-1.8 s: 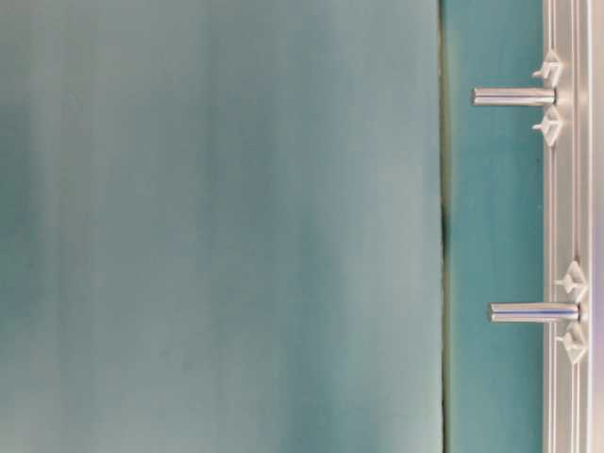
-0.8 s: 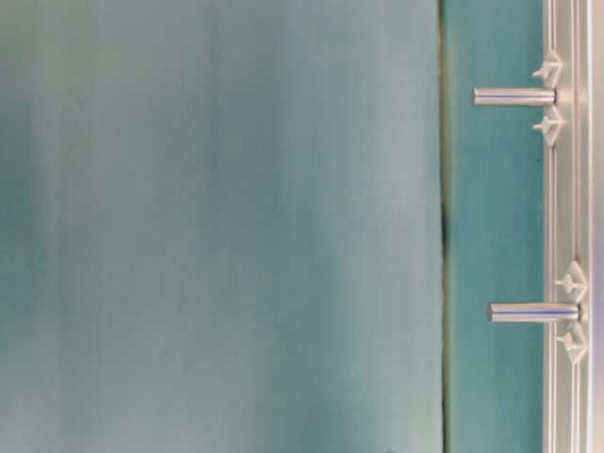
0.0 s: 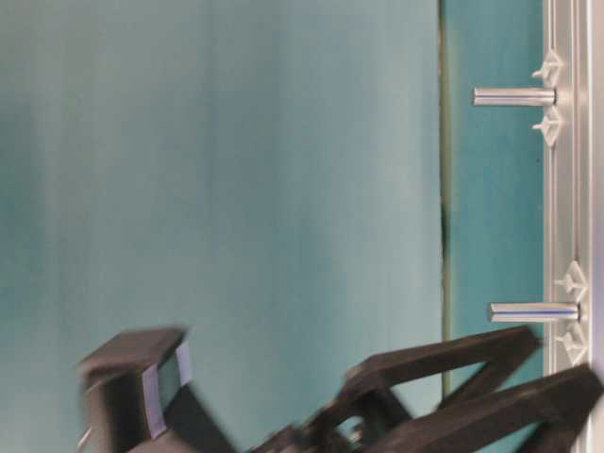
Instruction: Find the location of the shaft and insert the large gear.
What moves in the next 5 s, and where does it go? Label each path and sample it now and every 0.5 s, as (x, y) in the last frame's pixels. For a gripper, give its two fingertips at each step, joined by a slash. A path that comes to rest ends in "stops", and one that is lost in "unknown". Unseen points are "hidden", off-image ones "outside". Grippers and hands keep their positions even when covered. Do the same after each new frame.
large blue gear: hidden hidden hidden hidden hidden hidden hidden hidden hidden (527, 239) (422, 133)
robot's left gripper: (498, 311)/(565, 352) (598, 311)/outside outside (602, 299)/outside outside outside outside outside (599, 274)/outside (417, 192)/(463, 204) (337, 116)/(378, 117)

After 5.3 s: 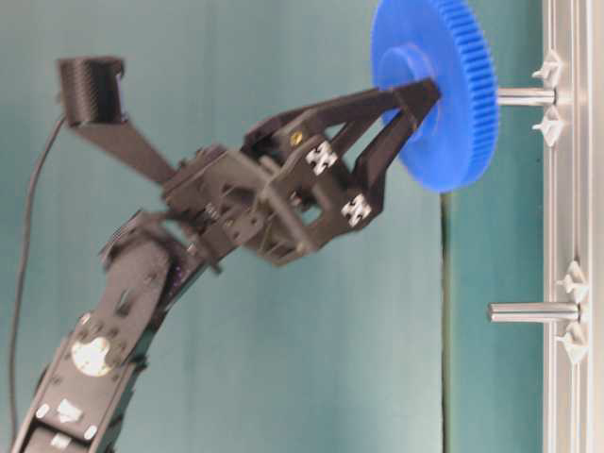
large blue gear: (435, 83) (478, 83) (478, 85) (478, 89) (476, 90) (474, 94) (475, 94) (475, 94) (474, 94) (474, 94) (535, 94)
robot's left gripper: (360, 80)/(404, 71) (402, 72)/(450, 61) (408, 94)/(454, 86) (414, 108)/(458, 102) (419, 120)/(460, 109) (417, 128)/(455, 116) (424, 115)/(464, 102) (416, 107)/(465, 90) (373, 77)/(416, 53) (359, 88)/(393, 59) (400, 106)/(437, 76)

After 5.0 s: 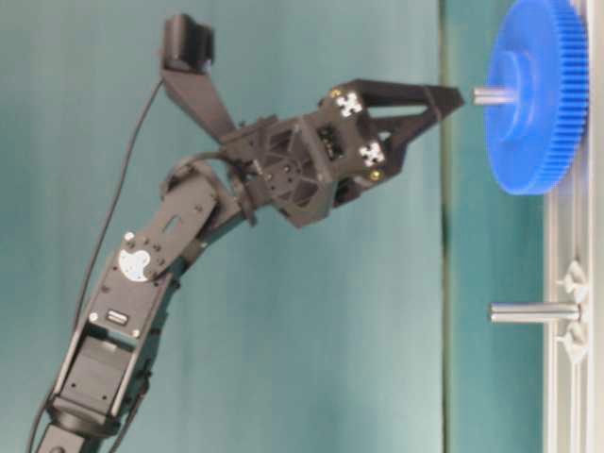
robot's left gripper: (400, 107)/(437, 76) (392, 106)/(427, 76) (349, 96)/(378, 64) (303, 112)/(321, 79) (302, 179)/(313, 154) (283, 225)/(290, 210) (268, 257)/(271, 249) (258, 286)/(255, 283) (268, 297)/(266, 297) stops

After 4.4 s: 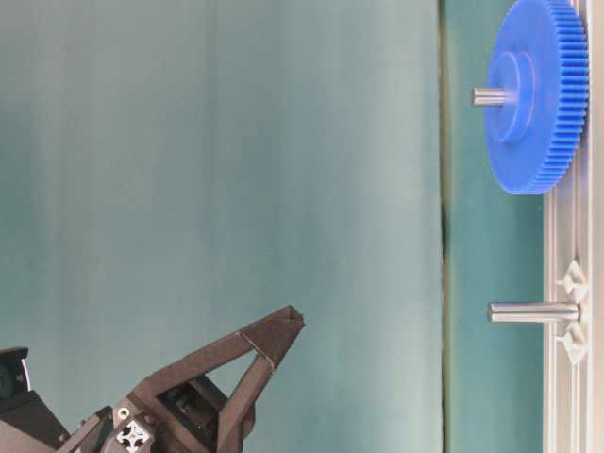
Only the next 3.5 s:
robot's left gripper: (266, 298)/(263, 299) (266, 298)/(263, 299) (270, 301)/(269, 302) (270, 301)/(269, 302) (270, 301)/(268, 302) (278, 305)/(278, 307) stops

